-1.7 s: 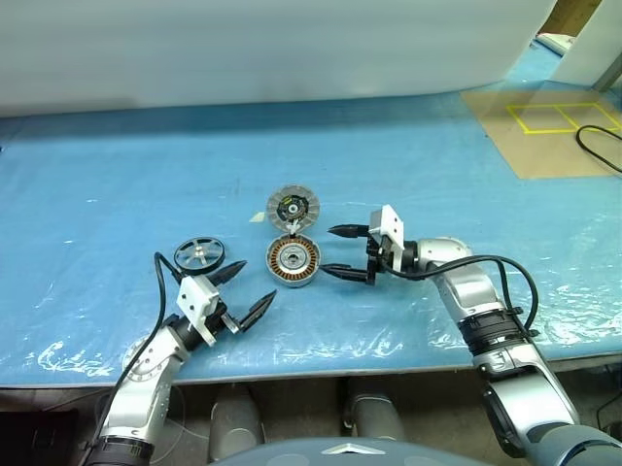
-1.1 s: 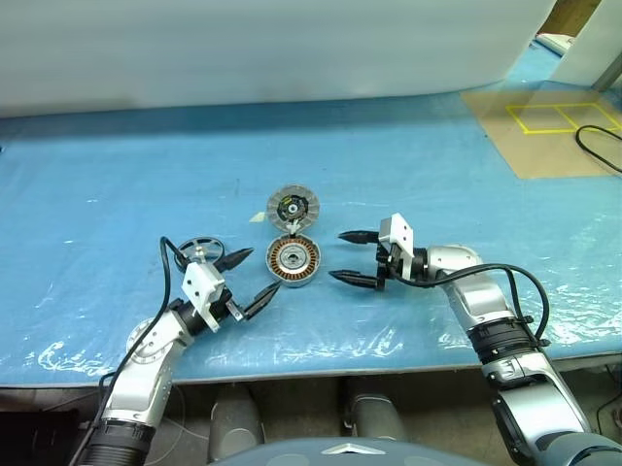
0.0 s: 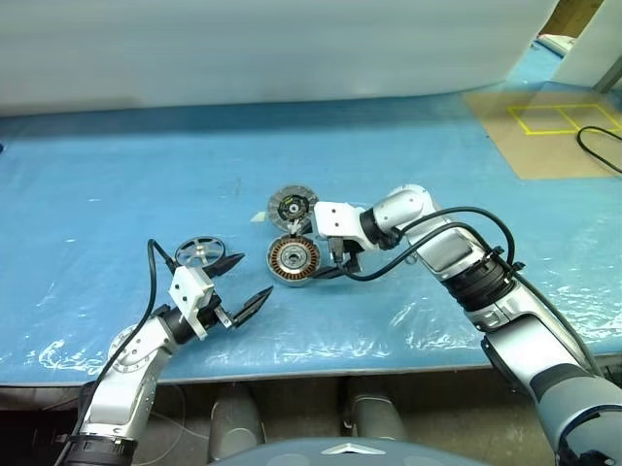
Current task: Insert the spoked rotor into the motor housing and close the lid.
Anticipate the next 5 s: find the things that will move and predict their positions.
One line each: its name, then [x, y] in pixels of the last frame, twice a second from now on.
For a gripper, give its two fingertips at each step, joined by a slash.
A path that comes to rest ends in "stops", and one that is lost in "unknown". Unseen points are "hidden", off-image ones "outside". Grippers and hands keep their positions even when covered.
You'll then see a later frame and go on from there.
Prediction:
motor housing with copper coils: [294, 260] [293, 259] [292, 259] [292, 258] [294, 258] [294, 258] [296, 260] [302, 266] stops
right gripper: [298, 234]/[308, 277] [295, 239]/[306, 283] [291, 244]/[304, 288] [290, 249]/[304, 294] [294, 252]/[309, 296] [295, 254]/[307, 290] [298, 259]/[306, 283] [304, 264]/[313, 288] [303, 264]/[314, 298] [294, 256]/[310, 307] [308, 225]/[314, 271]

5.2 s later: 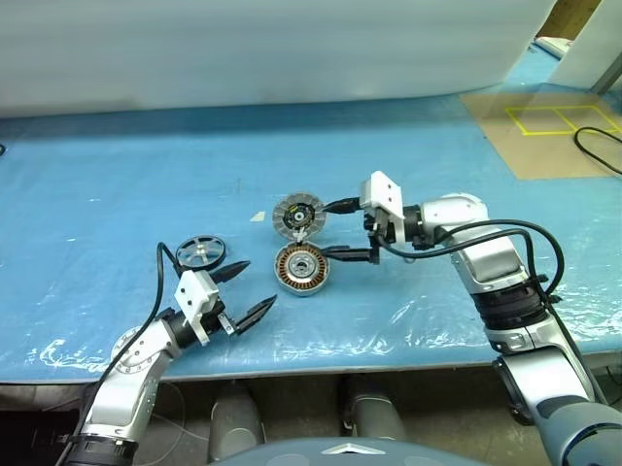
small metal washer: [409, 258] [409, 258] [411, 259] [411, 259] [411, 259] [411, 259] [382, 249] [348, 247] [315, 259] [302, 263] [305, 263]
right gripper: [322, 209]/[320, 252] [379, 226]/[361, 251] [405, 239]/[384, 263] [418, 246]/[398, 266] [416, 251]/[402, 265] [414, 255]/[406, 263] [385, 244]/[379, 254] [349, 240]/[345, 252] [315, 251]/[315, 266] [301, 255]/[303, 270] [305, 256]/[306, 270]

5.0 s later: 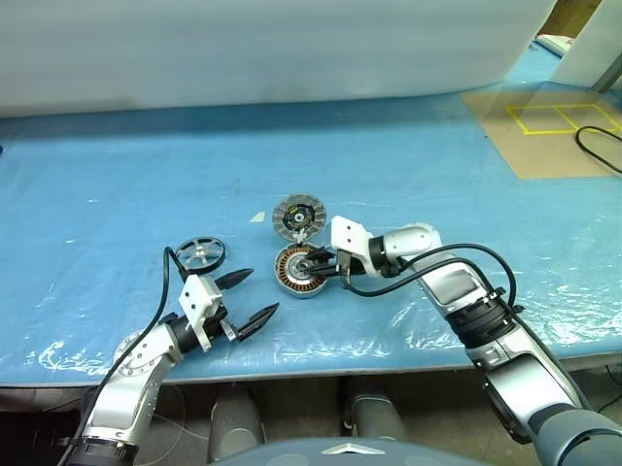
right gripper: [305, 256]/[306, 270] [303, 256]/[304, 270] [302, 256]/[303, 271] [301, 258]/[302, 273] [302, 257]/[303, 271] [301, 256]/[302, 270] [301, 256]/[301, 270] [303, 251]/[301, 277] [297, 262]/[296, 269] [293, 261]/[291, 267] [293, 261]/[292, 267]

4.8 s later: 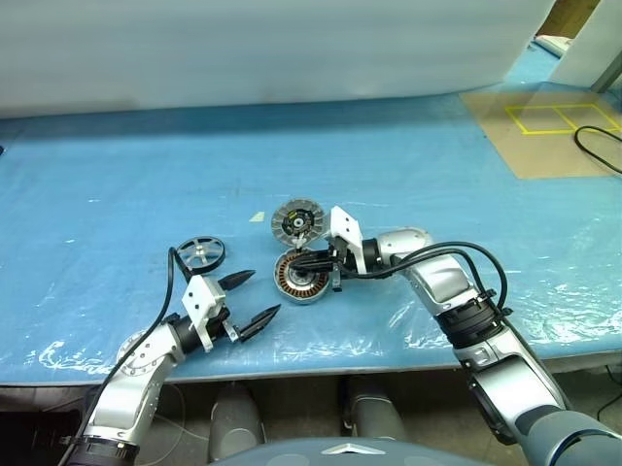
right gripper: [291, 261]/[289, 266] [297, 262]/[296, 267] [299, 263]/[299, 269] [298, 266]/[297, 271] [296, 269]/[295, 274] stops

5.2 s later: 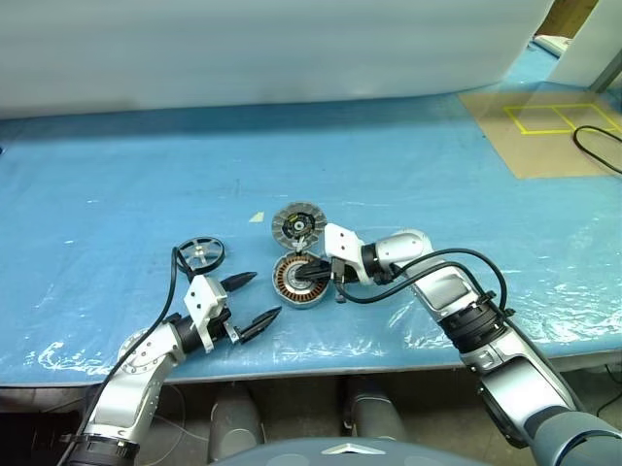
left gripper: [258, 273]/[282, 307] [258, 272]/[282, 306] [257, 272]/[282, 306] [257, 271]/[282, 305] [240, 255]/[259, 288] [218, 234]/[231, 267] [197, 214]/[202, 246] [203, 221]/[203, 249] [210, 228]/[206, 251] [213, 240]/[205, 257] [213, 243]/[206, 261]
right gripper: [295, 272]/[294, 277] [296, 273]/[295, 278] [296, 275]/[295, 279] [299, 262]/[298, 266] [296, 264]/[295, 268] [292, 270]/[291, 274] [287, 276]/[286, 280] [284, 278]/[283, 282] stops

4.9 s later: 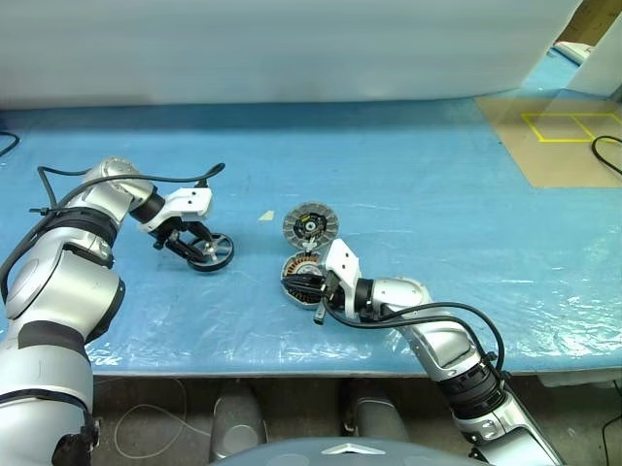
spoked rotor: [210, 252] [209, 253] [212, 253] [238, 248] [272, 246] [293, 253] [298, 262] [300, 266] [300, 267] [332, 270] [345, 272]
left gripper: [213, 243]/[206, 261] [212, 244]/[207, 259] [215, 244]/[210, 258] [238, 237]/[234, 253] [269, 236]/[268, 253] [288, 244]/[291, 261] [292, 253]/[294, 269] [294, 257]/[296, 274] [295, 256]/[297, 274] [291, 249]/[295, 277] [288, 247]/[294, 280]
right gripper: [282, 279]/[281, 282] [282, 279]/[281, 282] [287, 277]/[286, 280] [320, 261]/[319, 265] [341, 268]/[340, 272] [349, 279]/[348, 283] [351, 280]/[350, 284] stops

